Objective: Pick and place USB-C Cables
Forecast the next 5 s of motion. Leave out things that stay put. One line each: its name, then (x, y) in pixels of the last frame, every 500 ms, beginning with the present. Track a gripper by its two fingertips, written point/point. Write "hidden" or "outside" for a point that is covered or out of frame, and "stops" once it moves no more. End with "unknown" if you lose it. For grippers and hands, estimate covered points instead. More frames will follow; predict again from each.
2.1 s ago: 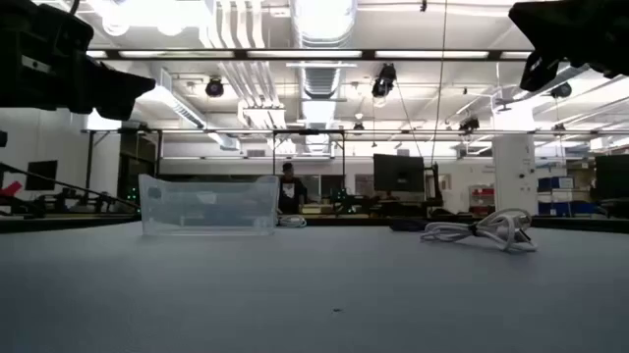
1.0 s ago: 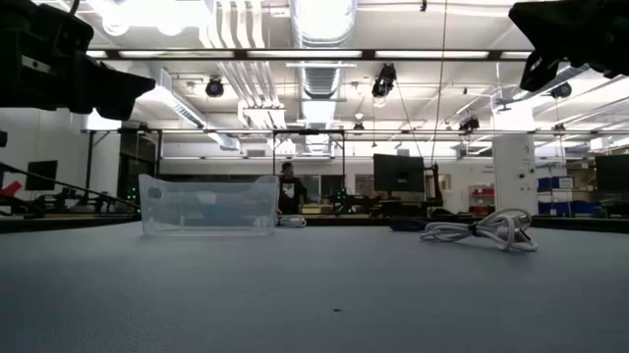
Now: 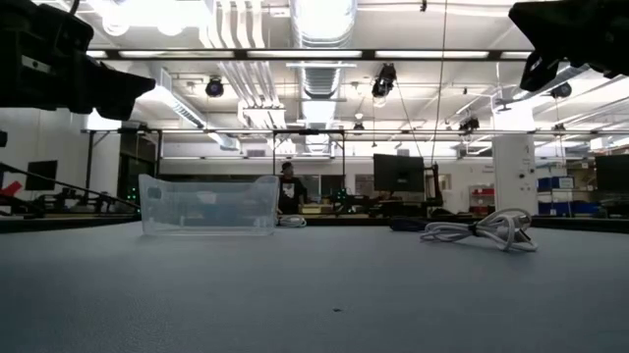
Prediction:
robot's left gripper: (152, 94)/(152, 94) (152, 94)/(152, 94) (152, 94)/(152, 94) (152, 45)/(152, 45) outside outside outside (261, 31)/(261, 31) (280, 73)/(280, 73) (273, 127)/(273, 127) (278, 163)/(278, 163)
robot's right gripper: (507, 21)/(506, 22) (507, 21)/(506, 22) (507, 21)/(506, 22) (507, 21)/(506, 22) (507, 21)/(506, 22) (507, 8)/(507, 9) outside outside outside stops

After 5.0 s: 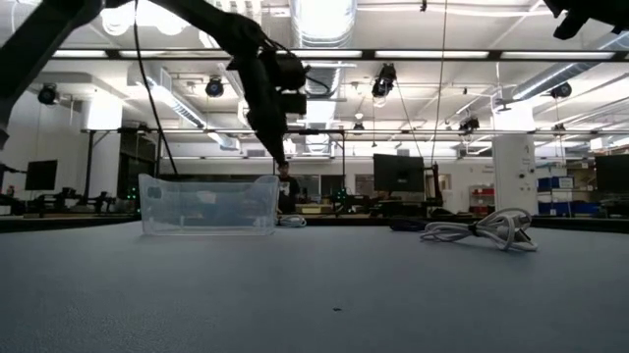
robot's left gripper: (278, 163)/(278, 163) (281, 192)/(281, 192) (283, 195)/(283, 195) (283, 195)/(282, 197) (283, 202)/(281, 205) (282, 205)/(280, 209) (284, 206)/(282, 210) (284, 195)/(286, 198) (280, 198)/(285, 199) (284, 199)/(288, 200) (280, 206)/(283, 208)

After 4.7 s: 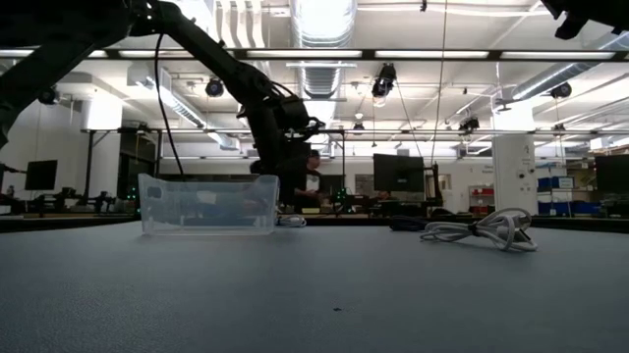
white coiled USB-C cable: (289, 222) (289, 222) (289, 222) (289, 222) (288, 221) (287, 207) (297, 139) (301, 90) (277, 69) (232, 77) (209, 96)
robot's left gripper: (284, 200)/(288, 202) (282, 207)/(283, 209) (280, 213)/(278, 217) (280, 216)/(279, 220) (280, 218)/(280, 219) (282, 207)/(282, 208) (297, 133)/(297, 134) (306, 80)/(306, 81) (281, 67)/(281, 66) (227, 79)/(226, 78) (217, 95)/(216, 94)

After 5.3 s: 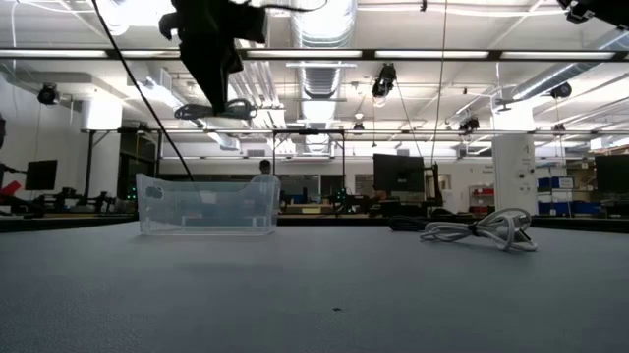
white coiled USB-C cable: (216, 111) (213, 152) (219, 172) (223, 194) (224, 205) (226, 209) (230, 209) (228, 215) (227, 220) stops
robot's left gripper: (221, 111)/(220, 110) (218, 150)/(217, 150) (224, 170)/(223, 170) (226, 196)/(225, 197) (230, 200)/(229, 200) (232, 205)/(231, 206) (234, 206)/(233, 207) (233, 213)/(232, 214) stops

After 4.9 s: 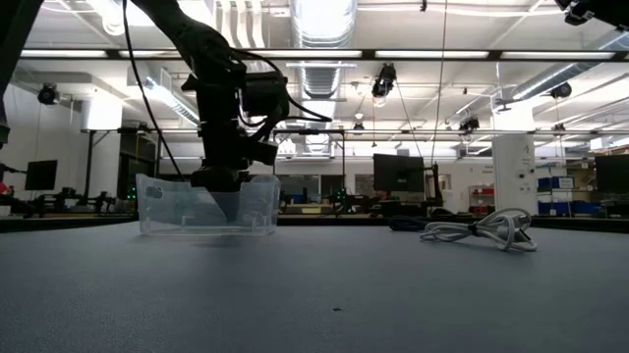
robot's left gripper: (233, 213)/(232, 214) (234, 211)/(231, 216) (237, 202)/(233, 208) (244, 137)/(244, 141) (270, 77)/(275, 76) (275, 78)/(281, 76) stops
robot's right gripper: outside outside outside outside outside (470, 22)/(470, 22) (443, 39)/(443, 39) (444, 95)/(444, 95) (439, 133)/(439, 133) (412, 143)/(413, 143) (386, 161)/(386, 161)

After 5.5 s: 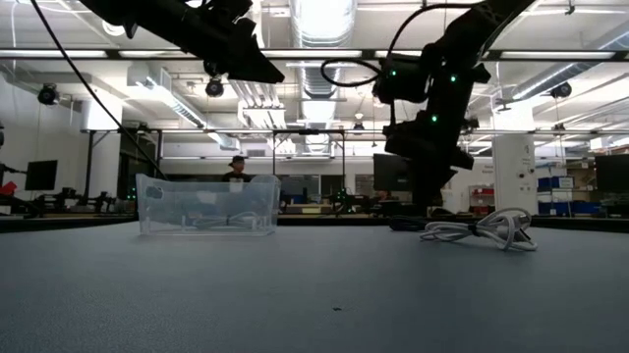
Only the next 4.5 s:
black coiled USB-C cable: (430, 224) (430, 224) (430, 224) (429, 220) (419, 204) (410, 189) (393, 142) (379, 99) (365, 78) (352, 64)
robot's left gripper: (275, 78)/(280, 77) (275, 78)/(280, 77) (275, 78)/(280, 77) (275, 78)/(280, 77) (275, 78)/(280, 77) (275, 78)/(280, 77) (275, 77)/(281, 76) (294, 45)/(296, 38) (317, 50)/(320, 43) (336, 61)/(340, 53)
robot's right gripper: (413, 205)/(415, 205) (410, 213)/(421, 212) (408, 226)/(419, 225) (410, 228)/(413, 227) (410, 223)/(410, 223) (387, 185)/(387, 185) (377, 125)/(377, 125) (377, 76)/(377, 76) (367, 52)/(367, 52) (348, 39)/(348, 39)

